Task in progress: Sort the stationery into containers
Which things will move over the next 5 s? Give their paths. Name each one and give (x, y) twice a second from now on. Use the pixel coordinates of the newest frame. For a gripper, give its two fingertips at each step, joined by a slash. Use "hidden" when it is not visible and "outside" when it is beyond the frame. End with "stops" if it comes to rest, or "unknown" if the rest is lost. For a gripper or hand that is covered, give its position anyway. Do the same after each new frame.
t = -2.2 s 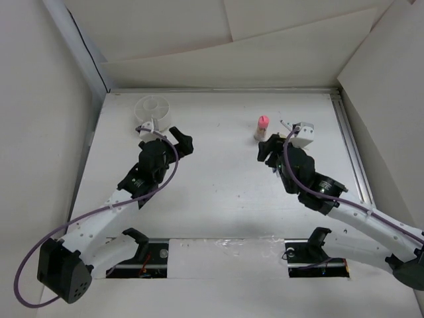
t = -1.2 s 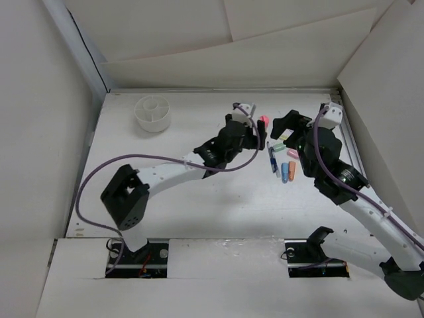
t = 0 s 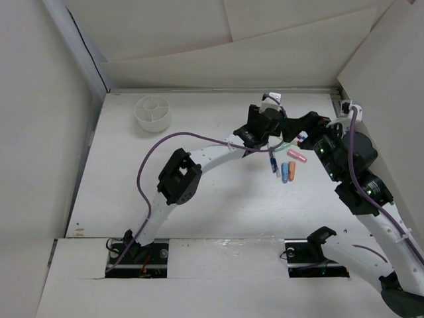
robot's left gripper: (257, 120)/(275, 123) (256, 123)/(271, 127) (254, 119)/(270, 123) (257, 120)/(267, 122) (255, 121)/(264, 123) (234, 116)/(244, 117) (168, 77)/(178, 73) (125, 80)/(134, 75) (132, 84)/(141, 79) (138, 90)/(147, 86) (138, 98)/(152, 93)
robot's right gripper: (281, 117)/(302, 121) (281, 118)/(302, 121) (280, 118)/(301, 121) (277, 120)/(297, 123) (274, 125)/(294, 127) (274, 125)/(294, 127) (269, 128)/(289, 130) (259, 131)/(278, 132) stops

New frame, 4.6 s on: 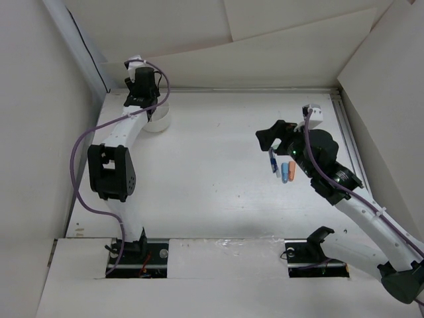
blue pen: (272, 158) (272, 158) (272, 158) (272, 158) (272, 158) (272, 158) (272, 158) (266, 158) (256, 160) (252, 161) (232, 143)
robot's left gripper: (140, 93)/(149, 90) (138, 98)/(153, 92) (197, 74)/(201, 74) (255, 148)/(258, 148) (264, 135)/(270, 135) (264, 144)/(270, 144) (264, 143)/(270, 143) (264, 142)/(267, 142) (251, 146)/(254, 147) (250, 147)/(253, 148) (247, 142)/(249, 142)
robot's right gripper: (258, 131)/(277, 132) (259, 130)/(278, 132) (291, 129)/(291, 129) (301, 129)/(301, 129) (300, 130)/(300, 130) (297, 130)/(297, 130) (292, 131)/(292, 131) stops

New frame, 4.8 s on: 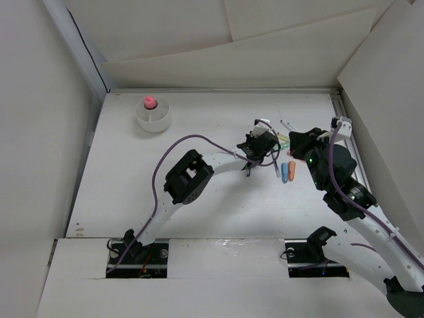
blue pen: (250, 161) (214, 125) (192, 103) hidden hidden hidden hidden hidden hidden hidden hidden
robot's left gripper: (250, 147)/(252, 147) (227, 114)/(229, 114) (172, 83)/(174, 82) (159, 70)/(161, 70) (153, 71)/(155, 71) (152, 76)/(154, 75) (153, 80)/(154, 80) (150, 69)/(152, 68) (152, 87)/(154, 87) (150, 86)/(155, 85) (154, 79)/(159, 78)
robot's right gripper: (291, 131)/(291, 131) (291, 131)/(291, 131) (291, 131)/(291, 131) (285, 132)/(285, 132) stops

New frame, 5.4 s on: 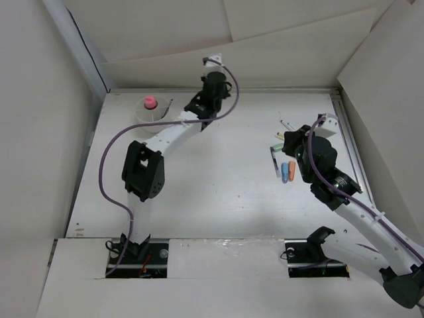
black pen with clear cap: (275, 162) (275, 162) (275, 162) (272, 162) (265, 160) (258, 158) (259, 158) (255, 156) (247, 152) hidden hidden
robot's left gripper: (220, 85)/(224, 84) (257, 150)/(263, 151) (267, 150)/(274, 151) (270, 152)/(274, 153) (262, 154)/(264, 155) (254, 153)/(261, 156) (256, 151)/(261, 153) (258, 149)/(260, 150) (245, 134)/(247, 134) (156, 82)/(158, 81) (154, 81)/(157, 80)
robot's right gripper: (287, 132)/(287, 132) (296, 131)/(300, 133) (294, 131)/(299, 133) (294, 131)/(298, 133) (294, 131)/(299, 133) (293, 131)/(298, 133) (293, 131)/(298, 133) (292, 131)/(297, 133) stops

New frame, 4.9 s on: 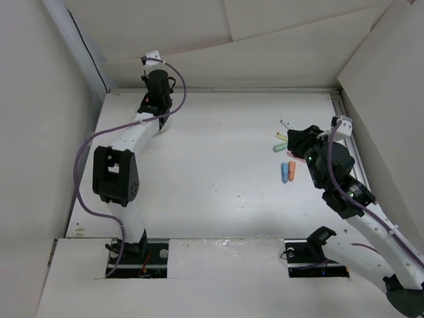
robot's left gripper: (155, 80)/(157, 79) (157, 83)/(159, 83) (154, 81)/(156, 81) (154, 81)/(156, 81) (154, 85)/(156, 84) (156, 95)/(163, 94) (155, 76)/(161, 75) (237, 88)/(240, 89) (270, 136)/(272, 136) (282, 151)/(286, 152) (260, 156)/(264, 157)
robot's right gripper: (290, 129)/(295, 131) (291, 130)/(296, 131) (288, 130)/(294, 131) (288, 129)/(293, 130) (288, 129)/(294, 131) (288, 130)/(293, 132) (288, 130)/(292, 132) (295, 132)/(295, 132) (310, 134)/(310, 134) stops

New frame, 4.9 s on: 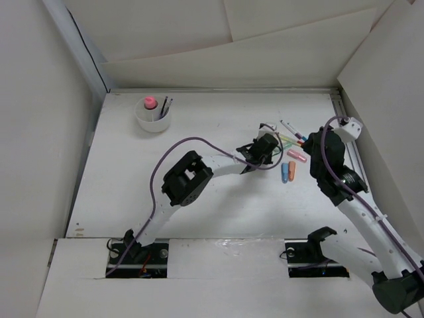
short light-blue highlighter: (285, 173) (285, 173) (285, 173) (285, 173) (283, 171) (258, 168) (222, 162) (211, 165) (209, 167) (208, 167) (203, 156)
robot's left gripper: (266, 154)/(269, 155) (253, 141)/(257, 141) (220, 146)/(225, 146) (216, 149)/(221, 148) (216, 149)/(221, 149) (212, 150)/(220, 149) (195, 144)/(202, 141) (194, 154)/(202, 152) (199, 159)/(207, 157) (204, 158)/(207, 157) (200, 149)/(204, 148)
robot's right gripper: (312, 133)/(312, 133) (288, 154)/(297, 159) (286, 168)/(293, 171) (283, 172)/(290, 175) (281, 171)/(286, 173) (262, 171)/(267, 172) (217, 161)/(221, 160) (208, 167)/(212, 165) (207, 169)/(210, 167) (206, 169)/(209, 168) (206, 170)/(213, 165)

